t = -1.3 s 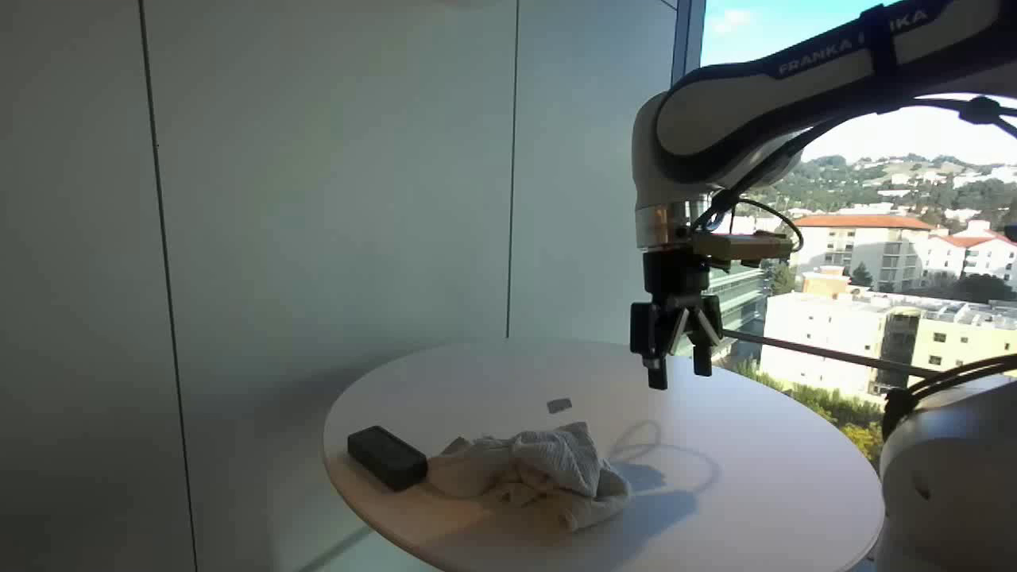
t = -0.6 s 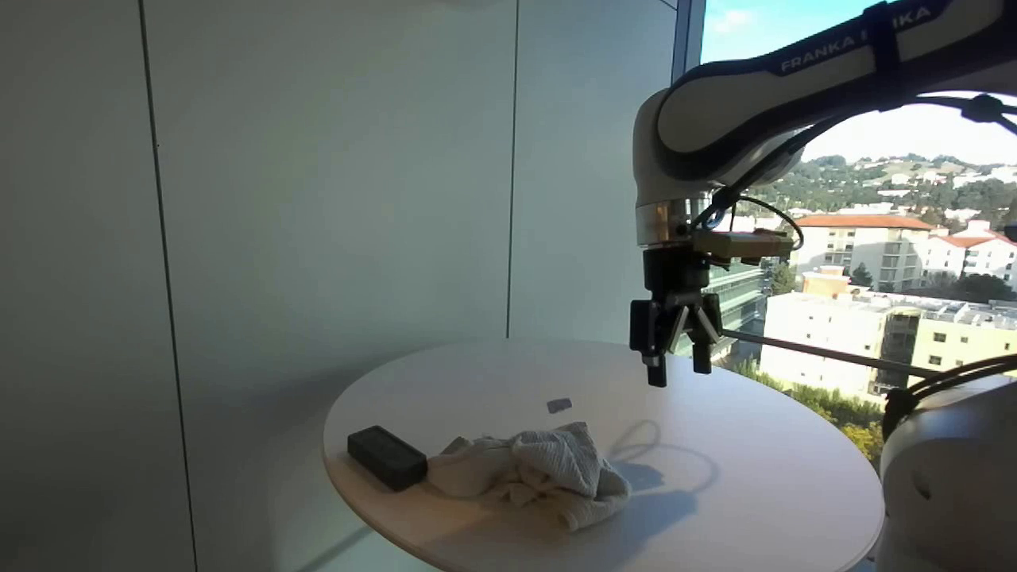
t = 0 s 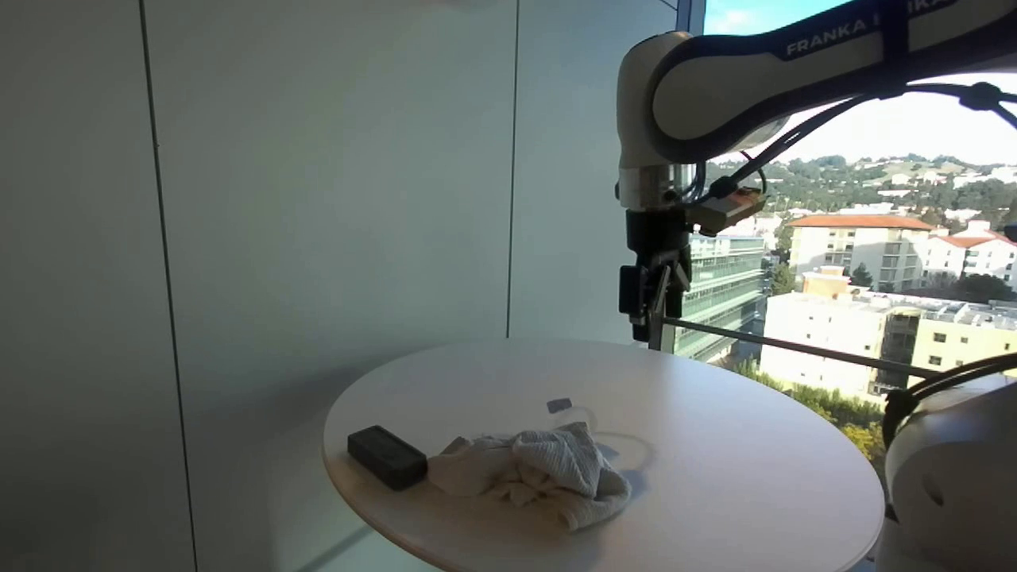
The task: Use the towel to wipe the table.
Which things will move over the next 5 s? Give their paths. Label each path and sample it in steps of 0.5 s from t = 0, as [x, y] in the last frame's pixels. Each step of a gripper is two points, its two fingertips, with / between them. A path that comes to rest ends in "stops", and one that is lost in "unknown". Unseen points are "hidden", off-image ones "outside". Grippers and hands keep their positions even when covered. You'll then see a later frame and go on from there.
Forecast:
crumpled white towel: [534, 474] [534, 474] [539, 478] [545, 481] [551, 454] [557, 428] [528, 418] [496, 410] [515, 401] [577, 390] [551, 397]
gripper: [673, 317]/[643, 339] [573, 332]/[552, 353] [547, 418]/[539, 440] [582, 461]/[586, 480] [592, 466]/[593, 474] [586, 421]/[586, 427] [588, 398]/[586, 403] [537, 401]/[534, 405] [540, 401]/[537, 406] [608, 389]/[604, 395] [532, 401]/[529, 407]

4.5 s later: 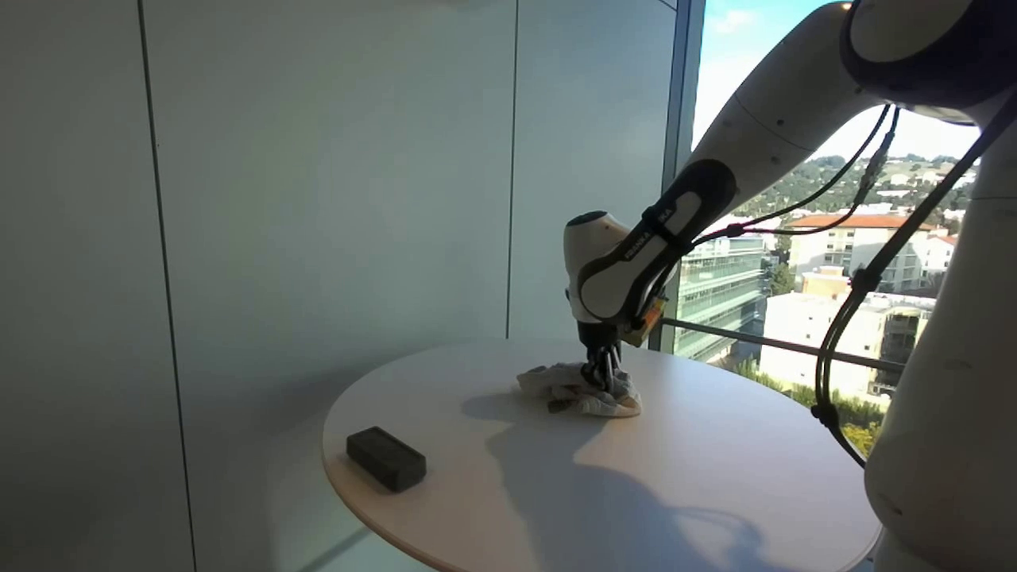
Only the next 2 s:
crumpled white towel: [582, 389] [549, 398] [530, 403] [563, 399] [537, 413]
gripper: [607, 389]/[603, 395] [527, 403]/[524, 409] [558, 403]/[554, 408] [595, 396]/[591, 402] [568, 402]/[560, 414]

